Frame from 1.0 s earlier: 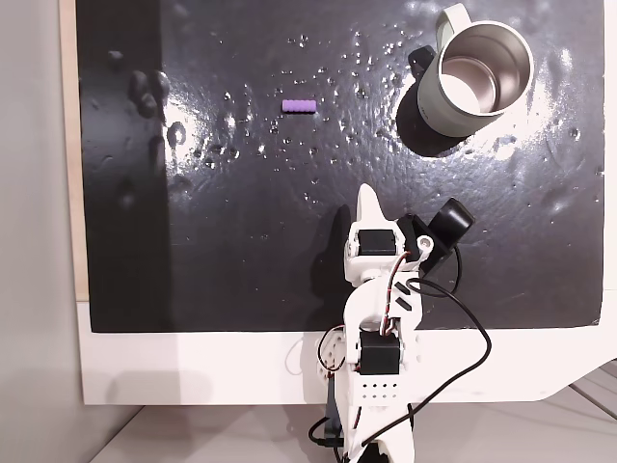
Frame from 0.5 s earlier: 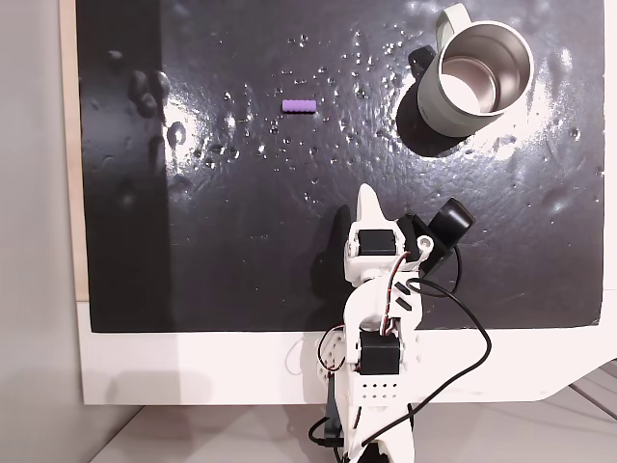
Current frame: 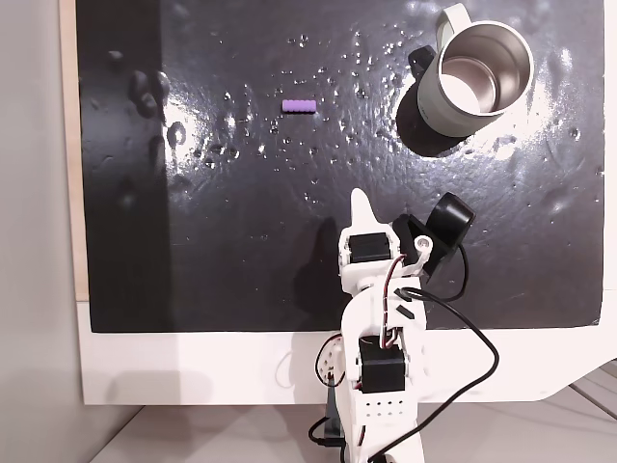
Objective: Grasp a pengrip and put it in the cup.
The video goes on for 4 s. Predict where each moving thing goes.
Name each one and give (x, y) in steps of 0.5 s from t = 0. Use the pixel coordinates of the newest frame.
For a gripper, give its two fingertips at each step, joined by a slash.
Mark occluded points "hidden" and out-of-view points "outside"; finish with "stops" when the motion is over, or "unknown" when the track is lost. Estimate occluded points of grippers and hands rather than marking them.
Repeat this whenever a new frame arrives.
gripper: (364, 191)/(364, 191) (340, 157)/(342, 146) (314, 144)/(321, 100) (309, 128)/(318, 86) (291, 127)/(297, 89) (295, 136)/(301, 105) (298, 133)/(299, 131) (296, 94)/(296, 92) (341, 82)/(342, 80)

